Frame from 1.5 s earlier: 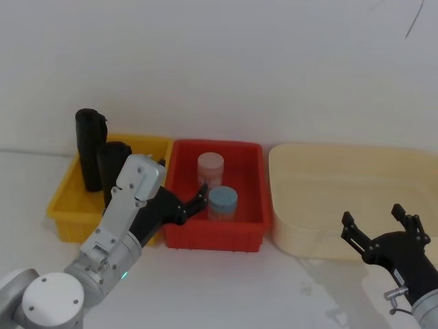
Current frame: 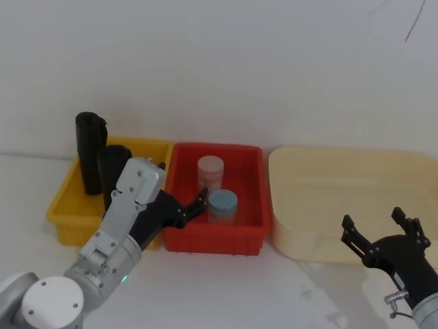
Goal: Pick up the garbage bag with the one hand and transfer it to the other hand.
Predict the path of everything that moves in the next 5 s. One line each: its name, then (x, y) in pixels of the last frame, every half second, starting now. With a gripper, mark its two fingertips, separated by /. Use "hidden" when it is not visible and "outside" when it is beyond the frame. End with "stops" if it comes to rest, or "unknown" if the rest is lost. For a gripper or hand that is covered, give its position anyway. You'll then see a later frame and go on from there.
left gripper: (162, 166)/(205, 191) (162, 166)/(205, 191) (162, 166)/(205, 191) (154, 164)/(197, 190) (131, 162)/(176, 188) (75, 161)/(124, 184) (56, 154)/(101, 178) (64, 152)/(107, 175) (84, 150)/(121, 171) (103, 148)/(134, 167) (111, 148)/(140, 166)
right gripper: (347, 219)/(397, 212) (347, 219)/(397, 212) (347, 219)/(397, 212) (329, 212)/(378, 203) (298, 200)/(345, 188) (265, 189)/(310, 174) (247, 183)/(292, 167) (236, 184)/(279, 168) (226, 181)/(269, 166) (219, 183)/(263, 167) (213, 187)/(256, 170)

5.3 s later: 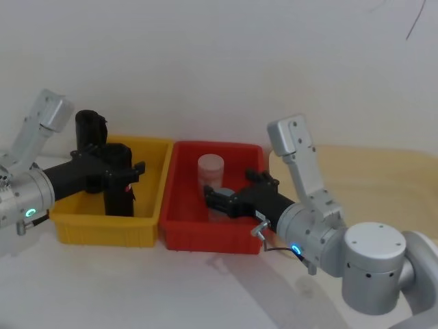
right gripper: (207, 190)/(249, 174) (199, 200)/(240, 183) (197, 202)/(237, 185) (195, 204)/(234, 186) (198, 204)/(237, 187) (201, 203)/(239, 186) (200, 206)/(238, 188) (200, 207)/(236, 190) (203, 207)/(233, 193) stops

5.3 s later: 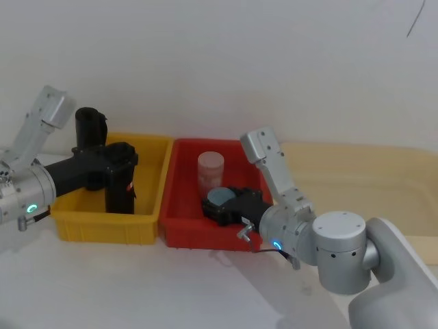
black garbage bag roll: (120, 182) (120, 182) (120, 184) (118, 180) (116, 167) (122, 139) (151, 109) (193, 93) (233, 84) (244, 83) (247, 82)
toothpick jar with blue lid: (219, 207) (219, 208) (219, 210) (217, 207) (215, 198) (224, 176) (256, 151) (306, 142) (347, 144) (347, 165) (328, 201)
left gripper: (118, 148)/(135, 159) (118, 149)/(134, 160) (118, 151)/(133, 162) (118, 146)/(133, 157) (118, 131)/(133, 142) (125, 101)/(140, 112) (150, 69)/(165, 80) (191, 51)/(205, 62) (230, 40)/(243, 51) (244, 38)/(256, 49) (247, 37)/(260, 48)
right gripper: (205, 203)/(231, 191) (205, 204)/(231, 192) (205, 206)/(231, 194) (203, 203)/(230, 190) (202, 190)/(229, 178) (211, 162)/(238, 151) (244, 135)/(273, 126) (295, 127)/(325, 120) (336, 129)/(368, 122) (337, 146)/(370, 137) (325, 159)/(365, 147)

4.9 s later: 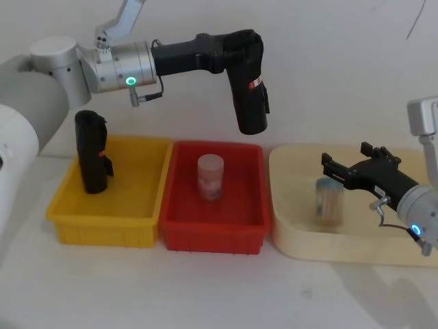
right gripper: (326, 159)/(365, 147) (322, 160)/(364, 147) (307, 132)/(351, 116) (285, 110)/(332, 89) (262, 112)/(311, 87) (246, 111)/(296, 86) (236, 107)/(282, 83) (231, 99)/(276, 78) (230, 91)/(273, 73) (228, 85)/(267, 71) (227, 78)/(262, 68)

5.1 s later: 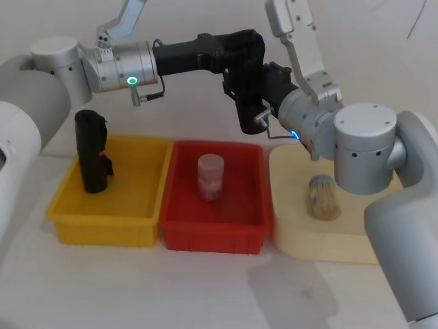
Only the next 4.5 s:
black garbage bag roll: (247, 82) (247, 82) (247, 82) (247, 82) (247, 82) (261, 77) (317, 82) (363, 144) (385, 208) (391, 222)
right gripper: (227, 77)/(261, 68) (227, 76)/(259, 67) (227, 76)/(259, 67) (227, 76)/(259, 67) (227, 76)/(259, 67) (240, 73)/(273, 62) (296, 75)/(329, 66) (339, 82)/(379, 71) (354, 88)/(402, 74) (359, 91)/(410, 76)

